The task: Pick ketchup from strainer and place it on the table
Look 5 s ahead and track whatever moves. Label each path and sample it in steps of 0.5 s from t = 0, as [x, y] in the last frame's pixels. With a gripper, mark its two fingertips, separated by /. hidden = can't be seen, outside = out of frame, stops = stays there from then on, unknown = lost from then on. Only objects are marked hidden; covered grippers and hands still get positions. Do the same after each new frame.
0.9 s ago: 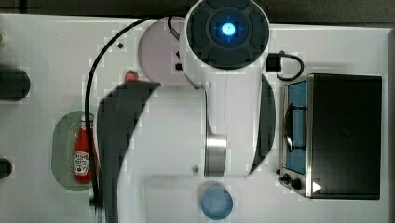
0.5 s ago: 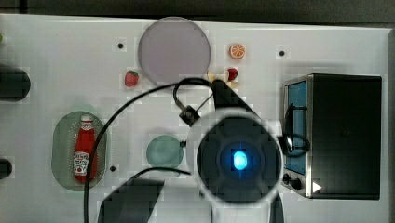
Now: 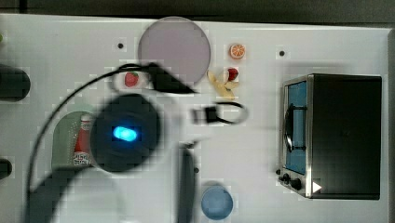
red ketchup bottle: [85, 150] [85, 150] [85, 150] [85, 150] [86, 150] [86, 151] [83, 152] [55, 142] [51, 116] hidden hidden
gripper: [186, 130]/[152, 106] [105, 135]/[69, 126] [59, 158]/[23, 159] [75, 154]/[44, 155] [91, 155]/[63, 154] [91, 159]/[72, 158] [88, 163]/[69, 162] [49, 153]/[25, 147] [58, 127]/[34, 119] [142, 98]/[122, 86] [219, 93]/[200, 80]

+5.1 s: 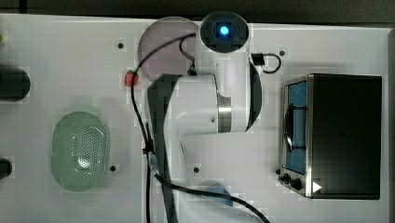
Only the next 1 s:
gripper: [224, 99]/[205, 87] [213, 121]/[197, 113] [212, 138]/[188, 128]

